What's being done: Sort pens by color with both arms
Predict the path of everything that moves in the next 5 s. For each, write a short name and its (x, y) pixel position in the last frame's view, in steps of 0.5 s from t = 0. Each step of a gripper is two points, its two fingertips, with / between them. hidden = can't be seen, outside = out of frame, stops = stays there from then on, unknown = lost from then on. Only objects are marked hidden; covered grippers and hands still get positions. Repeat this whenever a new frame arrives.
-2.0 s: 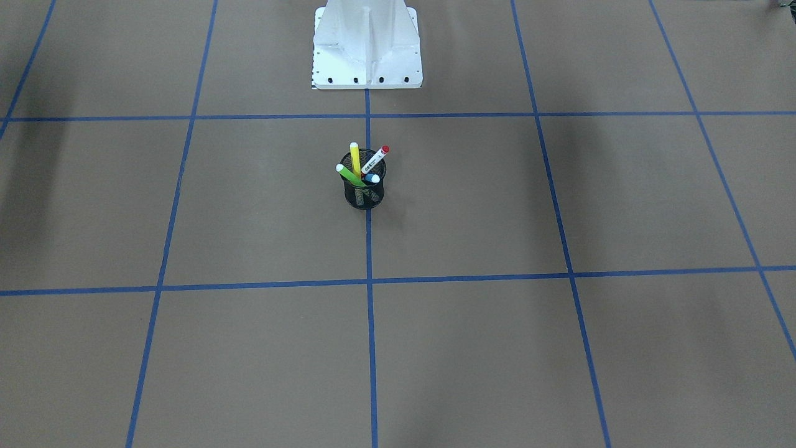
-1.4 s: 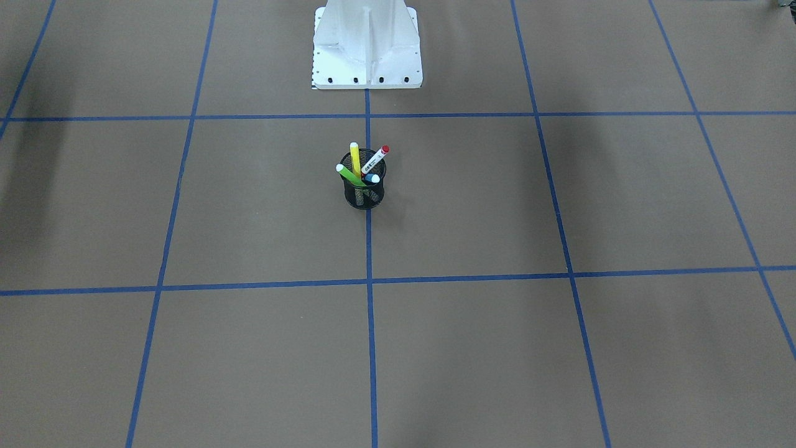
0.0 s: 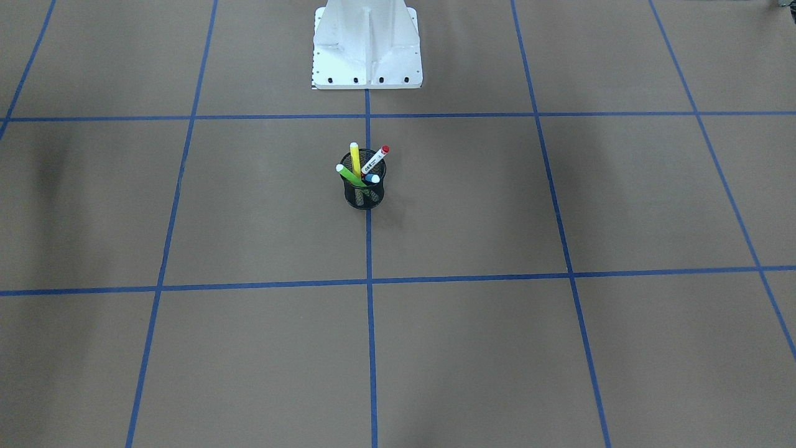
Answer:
robot's left gripper: outside outside/(768, 179) (758, 204)/(708, 189) (707, 210)/(657, 197) (677, 209)/(628, 198) (671, 210)/(621, 199) stops
robot's right gripper: outside (41, 181)/outside (149, 173)/(97, 188) (250, 164)/(202, 172) (300, 152)/(252, 154) (342, 153)/(294, 149) (373, 164)/(327, 161) (384, 167)/(344, 168) (388, 173)/(356, 176) (389, 180)/(362, 182) (387, 185)/(364, 187)

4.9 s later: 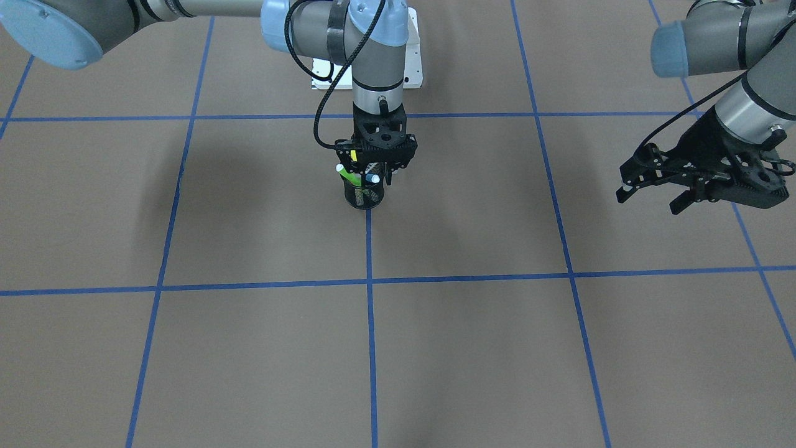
blue pen: (368, 184) (368, 184) (371, 178) (372, 169) (366, 154) (330, 225) (294, 295) (262, 357) (246, 390) (253, 393) (280, 369)
robot's right gripper: (387, 184)/(363, 187) (383, 187)/(365, 189) (381, 185)/(371, 186) (385, 176)/(376, 178) (376, 166)/(365, 168) (352, 180)/(340, 181) (317, 261)/(304, 261) (254, 367)/(241, 366) (223, 410)/(210, 408) (261, 383)/(239, 380) (284, 364)/(248, 361)

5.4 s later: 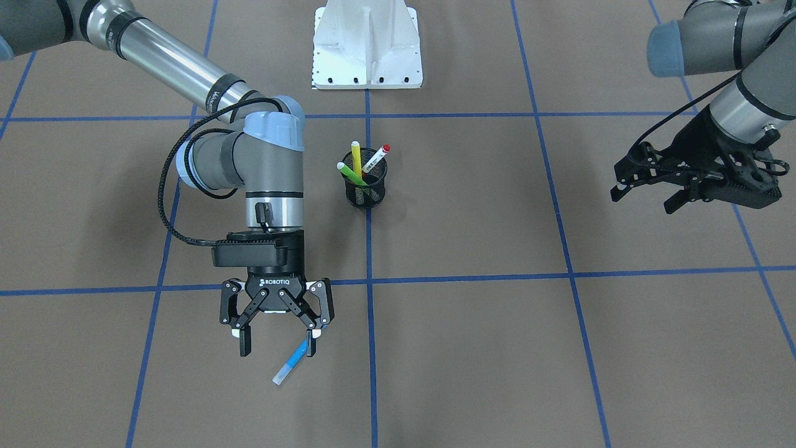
yellow pen: (358, 172) (358, 172) (358, 172) (358, 172) (358, 172) (358, 172) (358, 172) (358, 172) (362, 174) (368, 178) (373, 182)
robot's left gripper: (664, 209)/(614, 198) (630, 206)/(581, 196) (524, 170)/(475, 167) (440, 145)/(394, 144) (402, 150)/(369, 148) (404, 153)/(374, 147) (397, 148)/(374, 142) (391, 147)/(373, 141) (390, 149)/(374, 143) (385, 147)/(377, 144) (379, 138)/(370, 135)
robot's right gripper: (307, 359)/(246, 358) (274, 354)/(216, 351) (253, 289)/(197, 287) (228, 231)/(171, 234) (223, 222)/(166, 226) stops

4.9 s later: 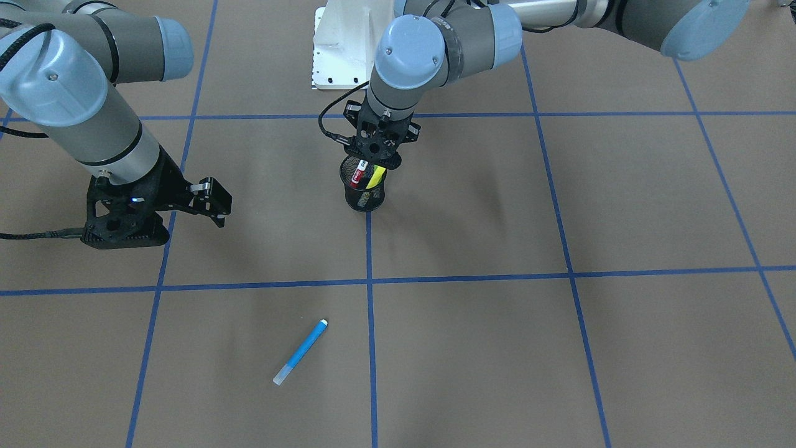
white marker with red cap: (367, 157) (362, 156) (358, 178) (351, 251) (345, 324) (341, 363) (338, 365) (331, 362) stops
robot's left gripper: (380, 140)/(371, 137) (375, 125)/(366, 122) (382, 132)/(372, 129) (382, 196)/(372, 193) (363, 292)/(353, 290) (353, 335)/(343, 334) (358, 335)/(328, 331) (367, 327)/(316, 319) (399, 290)/(346, 283) (478, 239)/(427, 228) (523, 204)/(472, 189)
robot's right gripper: (221, 223)/(164, 227) (221, 223)/(164, 227) (221, 223)/(164, 227) (221, 223)/(164, 227) (221, 223)/(164, 227) (221, 223)/(164, 227) (220, 224)/(163, 228) (222, 223)/(165, 227) (225, 218)/(167, 223) (246, 201)/(189, 206) (303, 177)/(253, 182)

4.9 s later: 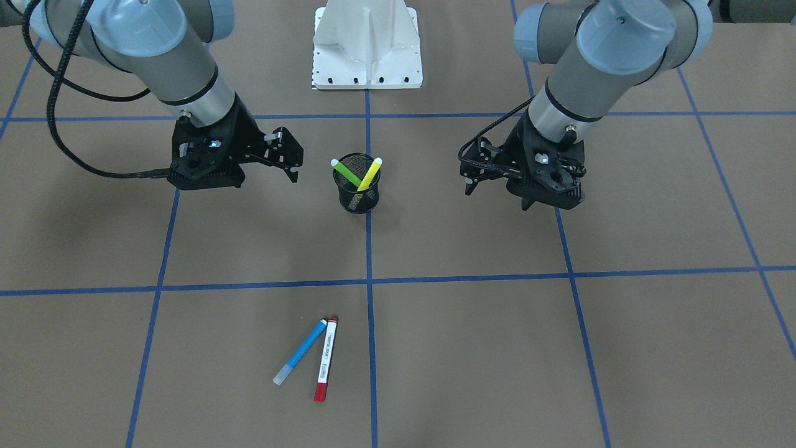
green pen: (352, 178) (352, 178) (352, 178) (352, 178) (352, 178) (352, 178) (352, 177) (352, 176) (345, 163) (334, 145) (331, 216)
robot's right gripper: (294, 180)/(243, 185) (344, 160)/(300, 167) (350, 161)/(321, 168) (350, 166)/(328, 172) (344, 168)/(326, 173) (346, 166)/(328, 171) (345, 166)/(332, 169) (344, 165)/(335, 167) (343, 146)/(335, 148) (325, 126)/(316, 128) (323, 166)/(313, 168)

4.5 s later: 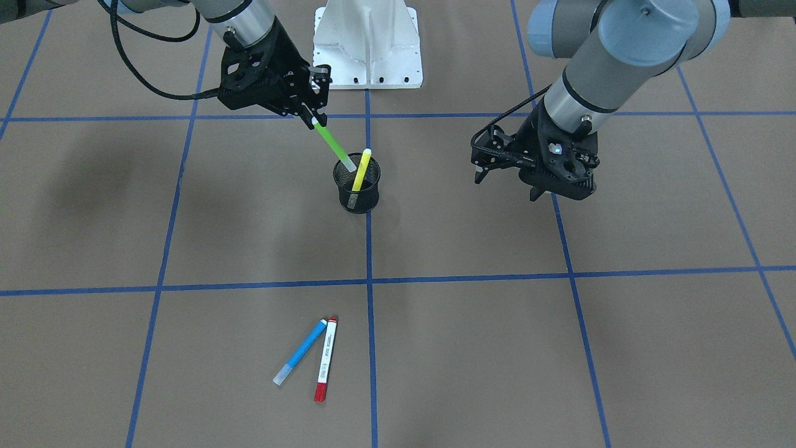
green pen: (333, 144) (331, 218) (329, 292) (345, 330) (368, 355) (401, 351) (435, 338) (445, 338) (455, 337) stops
robot's left gripper: (529, 197)/(479, 180) (528, 195)/(478, 178) (528, 191)/(478, 174) (536, 192)/(487, 172) (558, 197)/(510, 176) (560, 198)/(512, 176) (558, 196)/(510, 175) (542, 186)/(492, 172) (480, 168)/(431, 158) (439, 162)/(392, 152) (409, 160)/(376, 153)
robot's right gripper: (324, 126)/(315, 128) (323, 168)/(313, 170) (327, 258)/(316, 257) (341, 334)/(329, 332) (372, 340)/(361, 338) (381, 332)/(360, 329) (388, 335)/(346, 329) (363, 330)/(309, 324) (317, 291)/(261, 288) (262, 248)/(204, 250) (244, 232)/(187, 236)

